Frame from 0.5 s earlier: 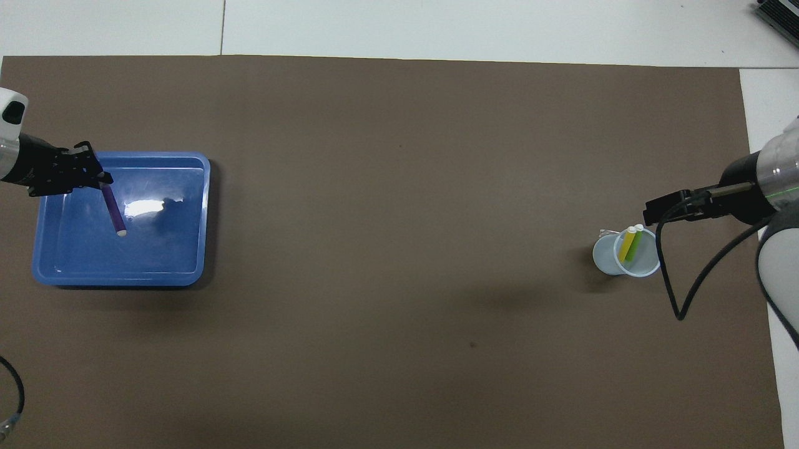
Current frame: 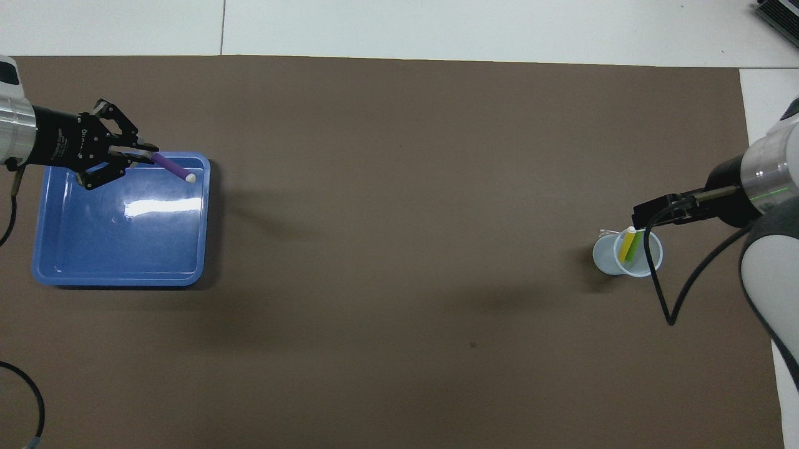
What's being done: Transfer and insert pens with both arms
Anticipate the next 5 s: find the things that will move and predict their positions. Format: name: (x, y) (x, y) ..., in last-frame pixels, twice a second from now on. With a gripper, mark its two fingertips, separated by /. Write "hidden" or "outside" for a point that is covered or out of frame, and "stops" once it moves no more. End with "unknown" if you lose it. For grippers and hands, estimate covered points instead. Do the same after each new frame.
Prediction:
purple pen: (169, 165) (232, 164) (295, 164) (330, 175) (334, 182) (334, 185) (332, 186) (331, 186) (340, 195) (400, 206) (518, 220)
robot's left gripper: (153, 148)/(151, 157) (215, 142)/(215, 152) (276, 159)/(277, 169) (310, 181)/(311, 191) (310, 187)/(310, 197) (310, 190)/(310, 199) (310, 190)/(310, 199) (308, 189)/(309, 199) (314, 177)/(311, 224) (309, 199)/(286, 252) (251, 228)/(210, 260)
robot's right gripper: (698, 213)/(637, 222) (624, 210)/(570, 220) (493, 211)/(442, 193) (403, 204)/(359, 181) (374, 187)/(336, 166) (363, 179)/(331, 159) (348, 178)/(335, 170) (346, 177)/(338, 171) (348, 184)/(339, 179) (416, 188)/(407, 186) (519, 205)/(511, 207)

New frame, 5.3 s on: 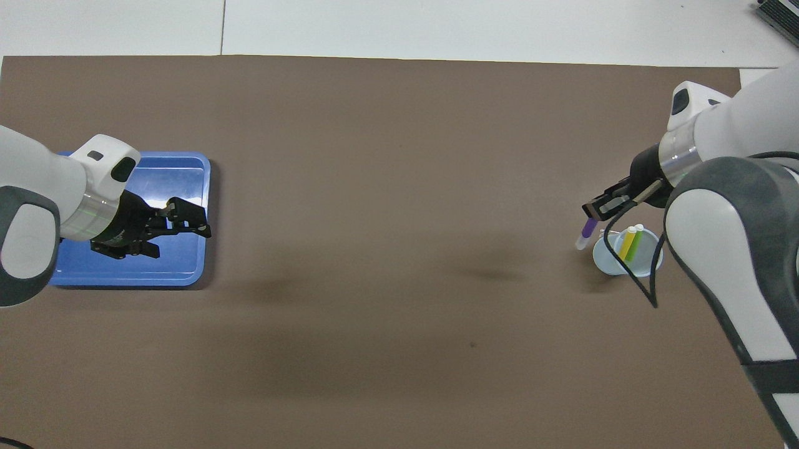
purple pen: (591, 226) (638, 233) (633, 247) (629, 253) stops
green pen: (634, 244) (653, 248) (632, 257) (630, 261) stops
robot's left gripper: (206, 231)/(160, 250) (144, 207)/(92, 222) (129, 199)/(73, 213) (104, 191)/(42, 204) (90, 192)/(25, 206) (101, 195)/(33, 204) (95, 194)/(24, 203) (88, 194)/(17, 203) stops
robot's right gripper: (595, 206)/(587, 211) (647, 203)/(641, 210) (643, 227)/(637, 234) (650, 221)/(631, 241) (656, 209)/(623, 246) (668, 194)/(627, 235) (696, 189)/(643, 223) (699, 180)/(646, 210) (702, 185)/(649, 213) (709, 185)/(654, 212) (712, 187)/(653, 208)

